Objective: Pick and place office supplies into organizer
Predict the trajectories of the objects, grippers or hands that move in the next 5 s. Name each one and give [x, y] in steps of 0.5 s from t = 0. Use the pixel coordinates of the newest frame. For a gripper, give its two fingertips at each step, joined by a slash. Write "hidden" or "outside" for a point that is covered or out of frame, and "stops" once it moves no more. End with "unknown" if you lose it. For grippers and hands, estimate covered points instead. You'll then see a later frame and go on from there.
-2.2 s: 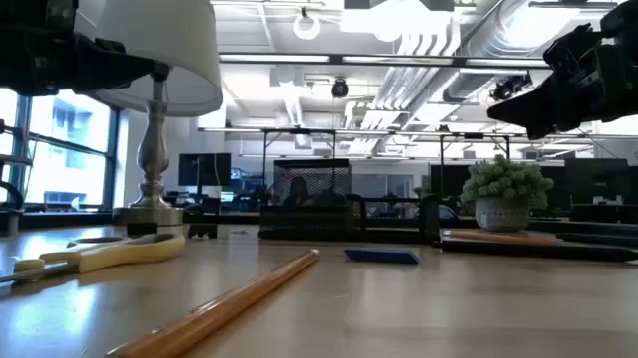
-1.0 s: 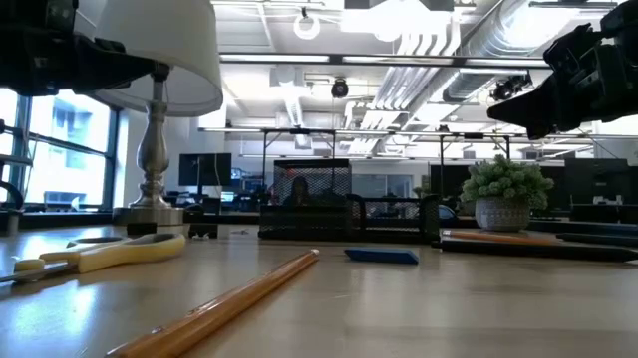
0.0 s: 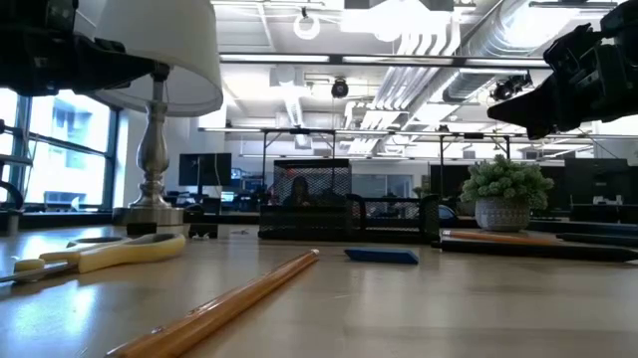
robot's left gripper: [156, 65]/[155, 65] [156, 65]/[155, 65] [156, 65]/[155, 65] [156, 65]/[155, 65] [157, 60]/[157, 60] [157, 62]/[157, 62] [153, 57]/[152, 56] [143, 51]/[142, 49] [156, 80]/[155, 79] [161, 106]/[160, 105] [164, 109]/[163, 108]
robot's right gripper: [488, 115]/[488, 115] [488, 115]/[488, 115] [488, 115]/[488, 115] [488, 115]/[488, 115] [488, 115]/[488, 115] [488, 115]/[488, 115] [486, 104]/[486, 104] [483, 67]/[483, 68] [470, 148]/[471, 151] [476, 193]/[481, 194] [484, 224]/[493, 220]

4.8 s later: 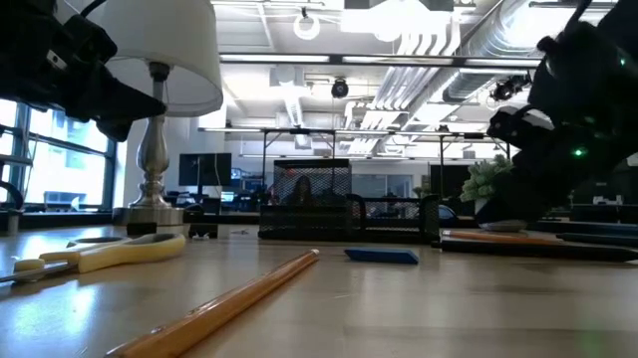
orange pencil: [503, 238] [503, 238] [501, 238] [504, 221] [465, 136] [386, 66] [308, 72] [282, 105] [288, 139] [296, 170] [298, 176]
robot's right gripper: [476, 219]/[483, 214] [483, 236]/[491, 232] [488, 245]/[493, 243] [492, 236]/[493, 236] [456, 119]/[457, 119] [363, 63]/[364, 63] [302, 72]/[302, 72] [275, 106]/[276, 106] [283, 135]/[284, 135] [283, 136]/[286, 138] [290, 104]/[292, 105]

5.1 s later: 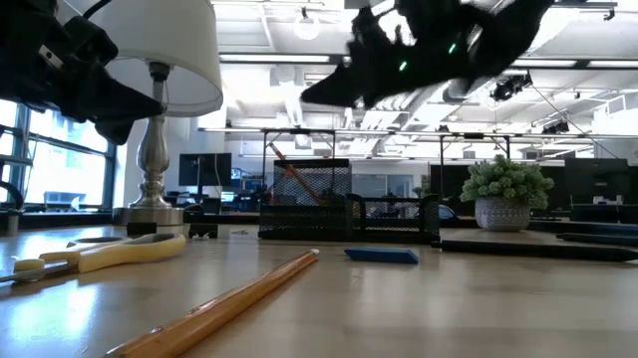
blue eraser: [382, 256] [382, 256] [382, 256] [382, 256] [382, 256] [382, 256] [382, 256] [331, 233] [327, 240] [323, 248] [322, 250]
robot's left gripper: [160, 110]/[159, 109] [161, 115]/[160, 114] [168, 94]/[168, 94] [170, 82]/[169, 81] [171, 80]/[170, 80] [171, 81]/[170, 80] [171, 80]/[170, 80] [172, 55]/[172, 54] [172, 51]/[171, 50] [171, 45]/[171, 44] [171, 45]/[171, 45]
robot's right gripper: [302, 97]/[303, 99] [344, 124]/[345, 126] [387, 210]/[389, 211] [394, 246]/[399, 241] [400, 257]/[403, 253] [400, 260]/[403, 256] [395, 262]/[398, 259] [344, 199]/[346, 198] [293, 207]/[295, 207] [318, 211]/[335, 213] [332, 235]/[347, 233]

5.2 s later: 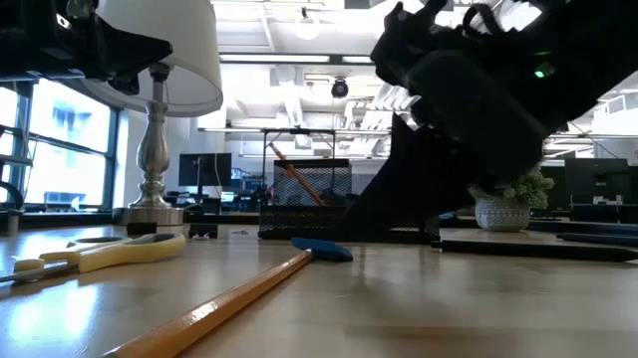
blue eraser: [322, 250] [322, 250] [322, 250] [319, 241] [313, 220] [306, 199] [297, 191] hidden hidden hidden hidden
robot's left gripper: [172, 47]/[171, 46] [171, 47]/[170, 47] [171, 44]/[170, 43] [171, 44]/[170, 43] [171, 44]/[170, 44] [171, 44]/[170, 44] [171, 45]/[170, 44] [171, 50]/[170, 50] [173, 82]/[172, 82] [163, 117]/[163, 117] [152, 164]/[151, 163]
robot's right gripper: [338, 233]/[350, 229] [340, 226]/[356, 222] [326, 258]/[346, 249] [321, 253]/[336, 247] [327, 250]/[332, 248] [311, 193]/[315, 192] [301, 189]/[304, 187] [302, 192]/[311, 185] [281, 161]/[292, 155] [247, 110]/[256, 112] [246, 116]/[254, 117]

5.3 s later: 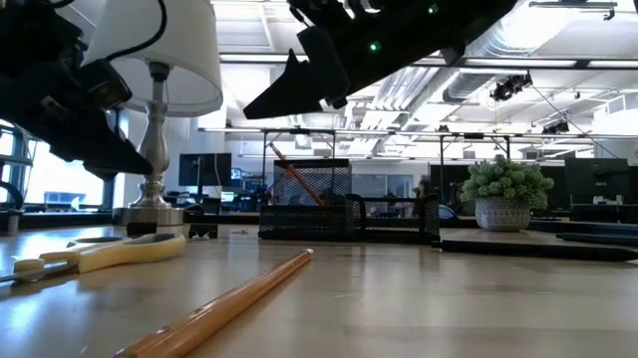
black binder clip: [143, 230] [145, 229] [147, 229] [150, 229] [155, 229] [160, 230] [168, 230] [168, 231] [162, 232] stops
robot's left gripper: [151, 170]/[150, 169] [149, 192]/[147, 192] [144, 206]/[141, 209] [148, 217]/[149, 221] [149, 226]/[151, 230] [152, 234]/[153, 238] [160, 231]/[160, 232] [168, 225]/[168, 225] [167, 201]/[167, 201] [180, 184]/[154, 189] [192, 194]/[140, 214]
robot's right gripper: [246, 114]/[252, 114] [257, 122]/[262, 120] [262, 129]/[267, 127] [262, 129]/[267, 127] [263, 131]/[268, 129] [270, 141]/[274, 138] [273, 145]/[277, 142] [277, 151]/[281, 147] [275, 150]/[278, 147] [274, 149]/[276, 147] [335, 152]/[328, 149]

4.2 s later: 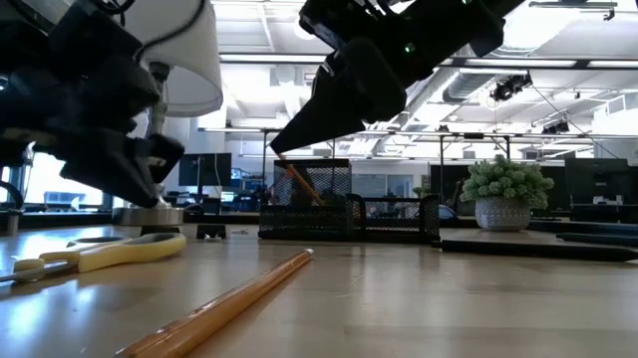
black binder clip: [161, 233] [161, 233] [161, 233] [163, 229] [165, 229] [164, 233] [165, 234] [166, 234] [172, 235] [232, 181] [293, 156]
robot's left gripper: [154, 206]/[152, 206] [197, 176]/[152, 188] [182, 209]/[133, 228] [178, 228]/[132, 240] [201, 221]/[157, 232] [190, 224]/[152, 233] [169, 239]/[167, 243] [171, 239]/[176, 244] [171, 241]/[172, 244] [237, 181]/[236, 185] [288, 153]/[287, 159]
robot's right gripper: [274, 149]/[276, 147] [285, 159]/[285, 155] [352, 150]/[342, 147] [362, 156]/[352, 153] [370, 156]/[359, 154] [376, 161]/[365, 159] [371, 168]/[359, 161] [359, 175]/[348, 169] [360, 176]/[351, 170] [380, 180]/[369, 173] [382, 181]/[371, 174]

